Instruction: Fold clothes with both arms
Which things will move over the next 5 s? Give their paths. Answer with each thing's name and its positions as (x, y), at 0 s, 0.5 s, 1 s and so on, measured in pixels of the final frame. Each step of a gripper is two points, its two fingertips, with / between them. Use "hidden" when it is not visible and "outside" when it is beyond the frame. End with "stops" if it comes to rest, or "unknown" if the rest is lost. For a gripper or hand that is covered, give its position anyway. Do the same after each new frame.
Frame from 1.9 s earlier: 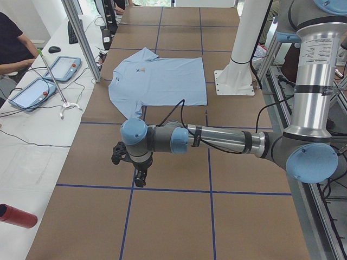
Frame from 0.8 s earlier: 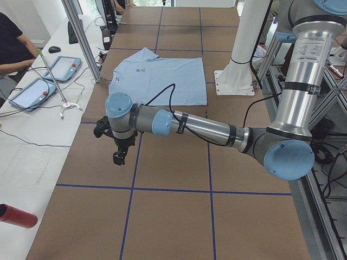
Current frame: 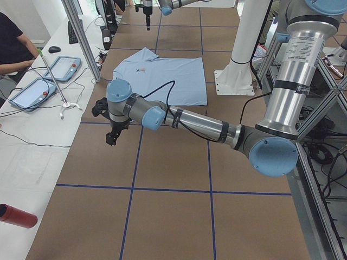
robot's left gripper: (115, 143)/(127, 129) (117, 141)/(128, 127) (117, 140)/(128, 126) (116, 139)/(127, 125) (116, 138)/(127, 125) (116, 138)/(127, 125) (116, 138)/(127, 125) (115, 138)/(126, 125) (114, 139)/(125, 125) (111, 131)/(120, 117) (122, 116)/(126, 103)
robot's right gripper: (148, 34)/(148, 29) (146, 44)/(145, 39) (145, 49)/(145, 44) (145, 51)/(145, 46) (146, 51)/(145, 48) (145, 50)/(145, 50) (144, 51)/(144, 51) (137, 60)/(137, 60) (132, 69)/(132, 68) (132, 70)/(132, 64) (137, 57)/(138, 50)

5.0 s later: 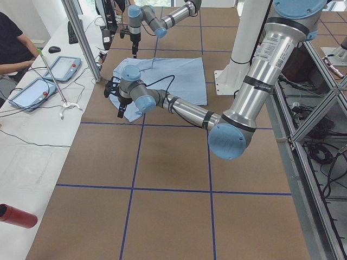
robot's left gripper: (122, 116)/(126, 103) (125, 119)/(126, 107) (127, 123)/(128, 113) (128, 123)/(129, 115) (128, 120)/(128, 117) (129, 113)/(129, 113) (128, 91)/(128, 91) (128, 87)/(128, 87) (130, 83)/(130, 81) (130, 86)/(130, 78) (133, 91)/(134, 84)
robot's right gripper: (137, 57)/(138, 51) (147, 43)/(149, 37) (149, 42)/(151, 37) (149, 43)/(151, 37) (149, 43)/(151, 37) (149, 44)/(151, 38) (149, 44)/(151, 38) (150, 45)/(152, 38) (150, 46)/(152, 40) stops

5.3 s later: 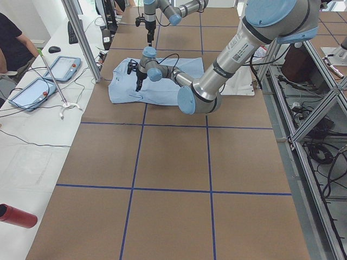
robot's left gripper: (136, 91)/(137, 84) (138, 93)/(139, 86) (136, 93)/(138, 88) (136, 92)/(137, 88) (138, 93)/(140, 89) (139, 93)/(140, 90) (140, 91)/(140, 91) (140, 89)/(141, 89) (145, 91)/(145, 91) (148, 89)/(149, 89) (146, 91)/(150, 88)

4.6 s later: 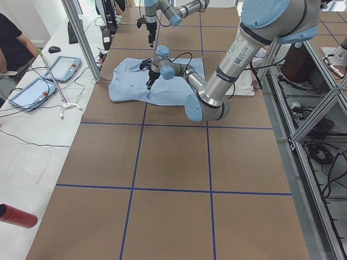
robot's left gripper: (149, 89)/(149, 89) (146, 91)/(150, 87) (149, 95)/(157, 88) (160, 96)/(168, 88) (161, 96)/(169, 88) (161, 96)/(169, 88) (161, 96)/(169, 88) (161, 96)/(168, 88) (172, 98)/(174, 88) (199, 99)/(196, 88) (211, 105)/(206, 97)
robot's right gripper: (152, 48)/(154, 42) (153, 49)/(154, 43) (162, 50)/(164, 45) (188, 58)/(189, 52) (198, 60)/(199, 55) (200, 63)/(200, 58) (200, 63)/(200, 61) (200, 62)/(200, 61) stops

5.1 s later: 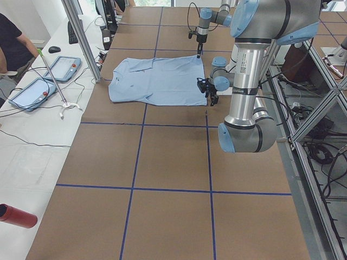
light blue t-shirt: (158, 81) (158, 81) (158, 81) (159, 81) (160, 82) (160, 81) (163, 80) (175, 77) (174, 78) (168, 78) (163, 79)
robot's left gripper: (211, 106)/(206, 98) (208, 108)/(203, 100) (207, 109)/(203, 102) (206, 107)/(203, 103) (204, 105)/(204, 104) (204, 100)/(204, 99) (209, 94)/(209, 93) (223, 84)/(223, 84) (216, 79)/(216, 79) (194, 80)/(194, 80) (170, 82)/(170, 82)
robot's right gripper: (198, 59)/(198, 59) (198, 59)/(198, 59) (198, 59)/(198, 59) (197, 59)/(197, 59) (197, 59)/(197, 59) (198, 57)/(198, 57) (206, 51)/(206, 51) (215, 45)/(215, 45) (207, 44)/(207, 44) (186, 43)/(186, 43) (169, 46)/(169, 46)

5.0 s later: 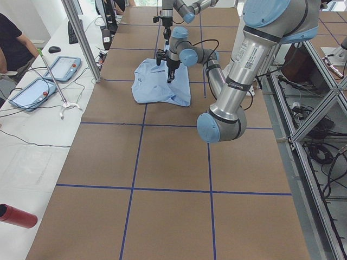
light blue t-shirt: (163, 79) (161, 79) (158, 80) (157, 80) (157, 81) (157, 82) (157, 82) (157, 82) (157, 82) (159, 81) (163, 77)
robot's left gripper: (171, 82)/(171, 82) (151, 90)/(151, 90) (140, 96)/(140, 96) (137, 99)/(137, 99) (137, 97)/(137, 96) (137, 99)/(137, 93) (137, 100)/(138, 90) (137, 96)/(138, 86) stops
robot's right gripper: (169, 46)/(169, 46) (154, 48)/(154, 48) (146, 50)/(146, 50) (144, 52)/(144, 52) (144, 53)/(144, 53) (144, 55)/(146, 54) (148, 54)/(151, 51) (167, 55)/(169, 52) (176, 62)/(177, 57) (177, 63)/(178, 60) (179, 60)/(179, 60)

